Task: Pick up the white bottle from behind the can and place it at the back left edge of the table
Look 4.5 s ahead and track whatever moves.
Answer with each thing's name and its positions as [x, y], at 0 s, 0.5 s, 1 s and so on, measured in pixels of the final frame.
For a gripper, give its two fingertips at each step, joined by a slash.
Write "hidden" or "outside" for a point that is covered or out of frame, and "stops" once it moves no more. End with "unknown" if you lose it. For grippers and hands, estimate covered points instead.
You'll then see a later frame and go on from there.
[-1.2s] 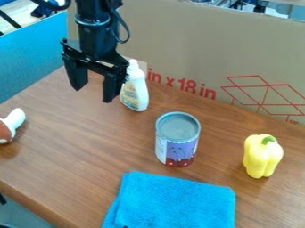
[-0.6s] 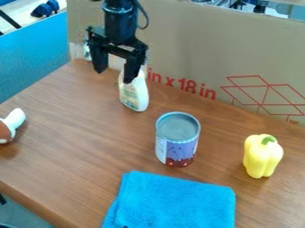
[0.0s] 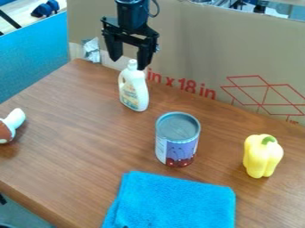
white bottle: [134, 88] [133, 87] [131, 81] [129, 75] [76, 65] [41, 77] [38, 79] stops
black robot gripper: [115, 60]/[141, 69] [122, 62]/[147, 69] [121, 58]/[140, 64] [119, 54]/[133, 58] [66, 46]/[80, 49] [31, 58]/[45, 60] [30, 60]/[46, 64] [43, 59]/[64, 64] [56, 57]/[81, 65] [67, 56]/[95, 66]

